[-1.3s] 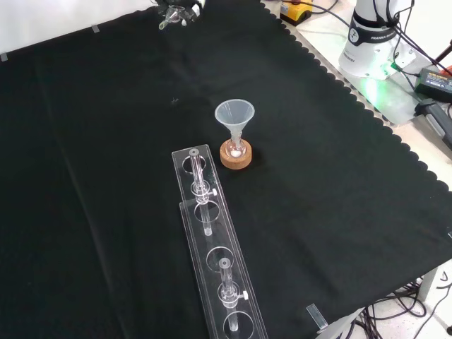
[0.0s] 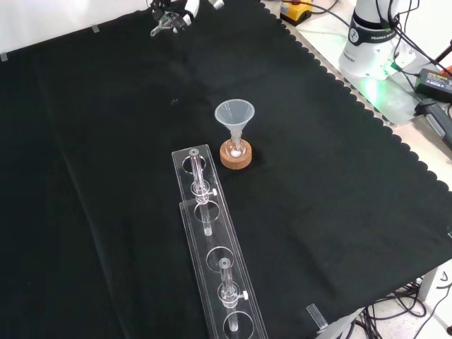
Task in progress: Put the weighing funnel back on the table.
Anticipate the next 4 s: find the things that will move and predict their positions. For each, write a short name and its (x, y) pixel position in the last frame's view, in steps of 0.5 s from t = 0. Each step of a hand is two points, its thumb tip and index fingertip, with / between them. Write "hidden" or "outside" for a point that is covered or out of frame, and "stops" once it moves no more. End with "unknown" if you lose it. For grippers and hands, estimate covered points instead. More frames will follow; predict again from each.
glass weighing funnel: (164, 23) (169, 44) (174, 65) (179, 87) (184, 85) (187, 84) stops
robot hand: (172, 25)/(159, 18) (177, 47)/(164, 39) (182, 69)/(169, 61) (187, 90)/(174, 82) (192, 89)/(178, 80) (196, 87)/(179, 77) (201, 90)/(170, 76) (208, 74)/(159, 64) (224, 48)/(162, 43)

